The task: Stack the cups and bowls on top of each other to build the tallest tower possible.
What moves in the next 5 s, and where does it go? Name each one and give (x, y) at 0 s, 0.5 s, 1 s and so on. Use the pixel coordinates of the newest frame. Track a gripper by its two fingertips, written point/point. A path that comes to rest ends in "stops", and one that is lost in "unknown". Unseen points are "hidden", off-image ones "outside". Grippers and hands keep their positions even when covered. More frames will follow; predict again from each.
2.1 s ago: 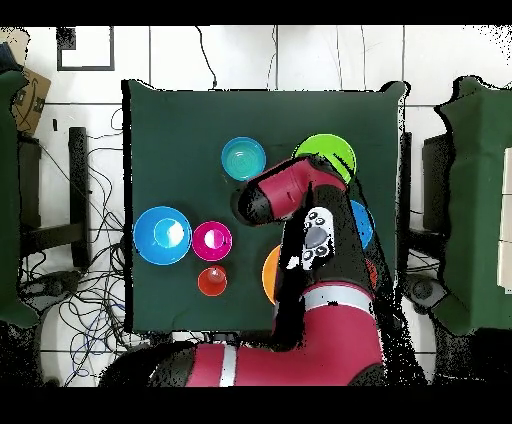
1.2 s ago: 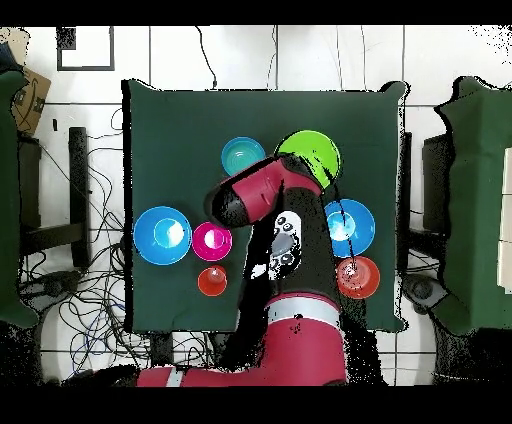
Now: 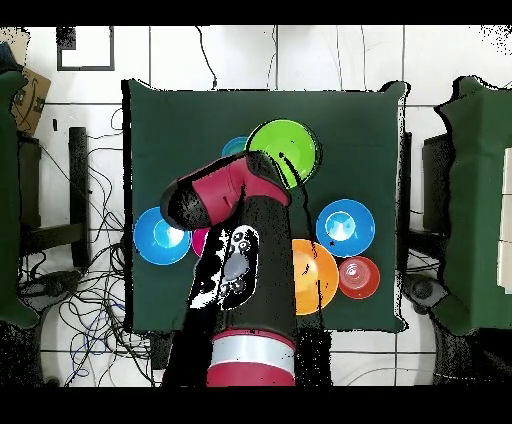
green bowl: (282, 154) (277, 155) (265, 156) (258, 157) (255, 157) (255, 157) (252, 157) (249, 162) (247, 166) (243, 163) (243, 161)
gripper: (257, 168)/(257, 168) (251, 168)/(251, 168) (241, 168)/(241, 168) (231, 169)/(231, 169) (229, 169)/(229, 169) (229, 168)/(229, 168) (228, 168)/(228, 168) (225, 172)/(225, 172) (225, 177)/(225, 177) (222, 174)/(222, 174) (222, 170)/(222, 170)

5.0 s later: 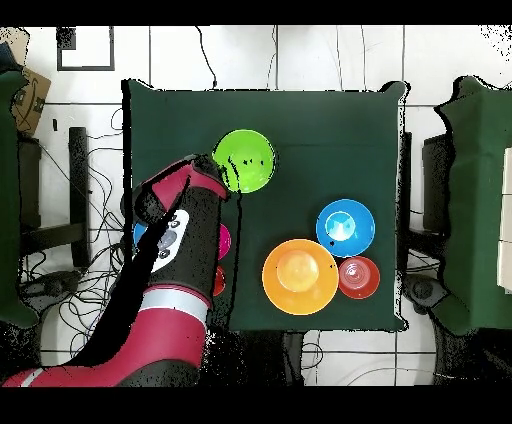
gripper: (222, 170)/(222, 170) (222, 169)/(222, 169) (223, 168)/(223, 168) (224, 169)/(224, 169) (224, 169)/(224, 169) (222, 169)/(222, 169) (216, 167)/(224, 164) (212, 163)/(225, 157) (212, 160)/(226, 155) (216, 157)/(232, 153) (228, 154)/(245, 152)

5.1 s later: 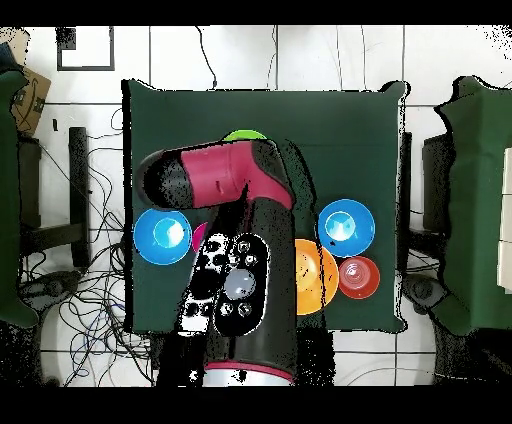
gripper: (233, 155)/(250, 153) (271, 169)/(289, 169) (282, 181)/(299, 180) (265, 187)/(283, 185) (258, 204)/(275, 200) (257, 220)/(273, 215) (247, 233)/(262, 228) (241, 238)/(255, 233) (240, 229)/(255, 224) (236, 215)/(250, 209) (234, 217)/(248, 212)

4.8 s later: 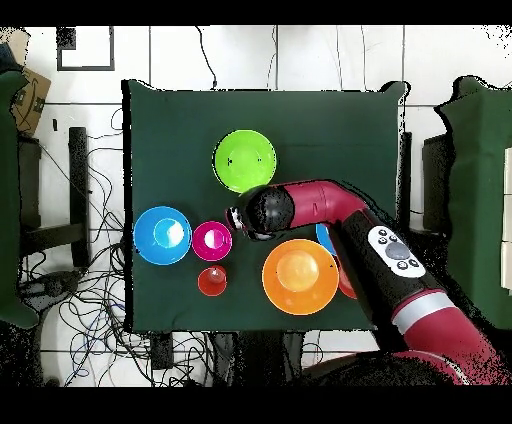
gripper: (235, 216)/(249, 211) (229, 221)/(243, 216) (223, 226)/(237, 221) (219, 232)/(232, 226) (217, 232)/(230, 227) (214, 237)/(227, 231) (213, 240)/(225, 233) (213, 240)/(225, 233) (218, 238)/(218, 237) stops

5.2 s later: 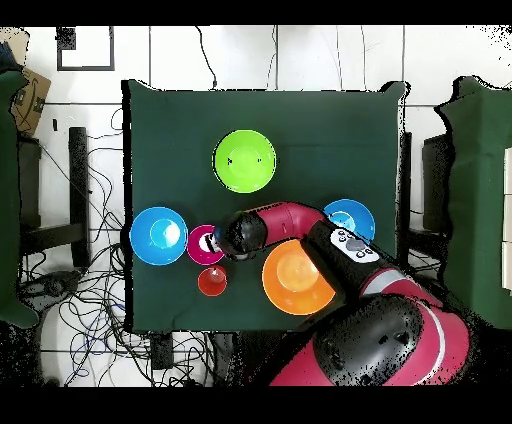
pink cup: (206, 245) (206, 245) (205, 246) (203, 248) (202, 249) (212, 246) (221, 237) (226, 233) (234, 229) (242, 222) (245, 217)
gripper: (216, 238)/(217, 238) (206, 243)/(218, 237) (208, 243)/(218, 238) (214, 241)/(214, 241) (214, 241)/(214, 241) (227, 238)/(227, 238) (237, 226)/(237, 226) (241, 224)/(241, 224) (254, 219)/(254, 219) (265, 211)/(265, 211) (263, 207)/(263, 207)

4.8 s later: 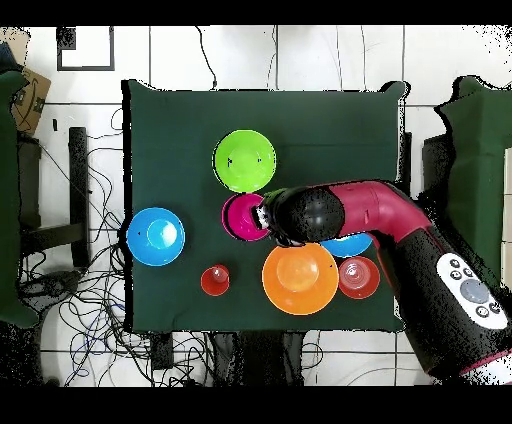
pink cup: (246, 217) (244, 216) (245, 210) (248, 203) (244, 193) (233, 184) (230, 182) (233, 182) (238, 182) (232, 180) (232, 172)
gripper: (265, 208)/(265, 208) (262, 208)/(262, 208) (263, 202)/(263, 202) (267, 194)/(267, 194) (263, 183)/(263, 183) (251, 173)/(251, 173) (247, 171)/(247, 171) (250, 173)/(250, 173) (253, 173)/(253, 173) (247, 171)/(247, 171) (246, 161)/(246, 161)

